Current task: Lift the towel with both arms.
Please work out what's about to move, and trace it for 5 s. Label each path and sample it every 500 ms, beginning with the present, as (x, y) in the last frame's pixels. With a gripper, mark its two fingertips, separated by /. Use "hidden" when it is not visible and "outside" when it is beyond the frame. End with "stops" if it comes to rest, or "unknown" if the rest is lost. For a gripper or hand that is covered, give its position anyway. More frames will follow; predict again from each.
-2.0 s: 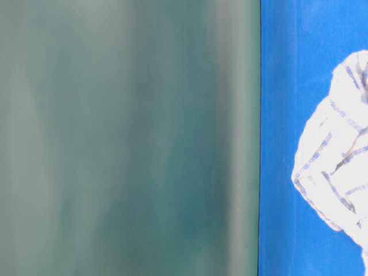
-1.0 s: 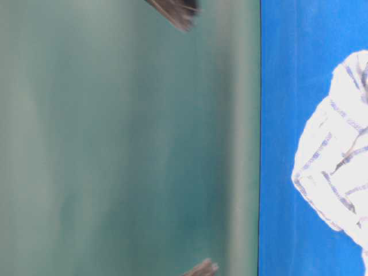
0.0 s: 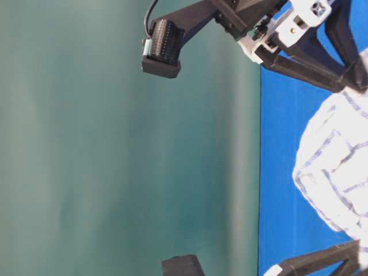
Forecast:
white towel with blue stripes: (345, 155) (284, 156) (223, 157) (156, 155) (101, 153) (193, 148) (333, 137) (333, 137) (333, 137) (333, 138) (307, 147)
left gripper: (359, 244)/(367, 266) (265, 239)/(273, 254) (171, 235)/(177, 243) (86, 231)/(91, 235) outside (5, 224)/(0, 227) (50, 212)/(67, 213) (228, 197)/(243, 201) (323, 206)/(364, 205) (346, 198)/(360, 200) (305, 208)/(309, 212)
right gripper: (342, 89)/(363, 86) (244, 94)/(259, 92) (147, 100)/(155, 97) (59, 103)/(64, 100) outside outside (53, 98)/(59, 95) (216, 99)/(221, 96) (343, 96)/(350, 94) (342, 95)/(347, 92) (289, 104)/(294, 101)

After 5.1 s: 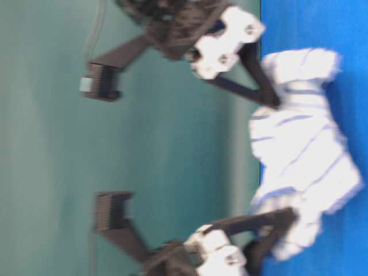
white towel with blue stripes: (300, 150) (179, 161) (80, 166) (94, 162) (199, 158) (321, 154) (327, 155) (327, 155) (319, 158) (295, 164) (272, 170)
left gripper: (292, 212)/(295, 215) (134, 213)/(138, 217) (39, 218)/(43, 222) outside outside (122, 210)/(127, 217) (197, 214)/(216, 224) (275, 219)/(309, 230) (309, 223)/(348, 235) (268, 226)/(292, 235) (227, 230)/(237, 236)
right gripper: (275, 106)/(279, 103) (129, 110)/(133, 107) (44, 109)/(48, 105) outside outside (117, 95)/(123, 92) (210, 93)/(213, 90) (307, 91)/(308, 88) (347, 90)/(347, 87) (289, 93)/(292, 90) (232, 95)/(236, 92)

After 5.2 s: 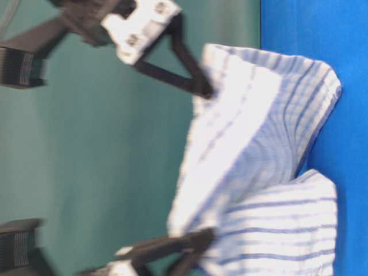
white towel with blue stripes: (262, 172) (156, 171) (97, 168) (194, 167) (326, 167) (327, 167) (327, 167) (326, 167) (324, 169) (312, 170) (246, 166)
left gripper: (210, 232)/(213, 236) (77, 234)/(79, 238) (0, 235)/(1, 240) (1, 233)/(3, 238) (46, 230)/(51, 237) (163, 235)/(176, 248) (283, 239)/(314, 257) (330, 234)/(367, 250) (346, 233)/(367, 243) (334, 239)/(339, 243) (197, 256)/(201, 260)
right gripper: (208, 97)/(212, 93) (77, 91)/(80, 87) (0, 88)/(2, 84) (0, 88)/(2, 84) (34, 86)/(39, 81) (140, 83)/(145, 79) (270, 97)/(275, 93) (347, 110)/(350, 106) (363, 112)/(366, 108) (326, 112)/(332, 108) (170, 111)/(175, 107)

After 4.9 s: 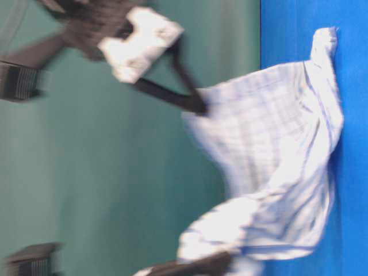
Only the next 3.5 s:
white towel with blue stripes: (269, 167) (152, 164) (72, 164) (77, 168) (188, 179) (339, 193) stops
left gripper: (228, 254)/(232, 258) (71, 263)/(75, 267) outside outside outside outside (114, 243)/(124, 254) (162, 248)/(174, 266)
right gripper: (201, 113)/(206, 109) (45, 103)/(50, 99) outside outside outside outside (107, 96)/(114, 89) (170, 95)/(176, 90)

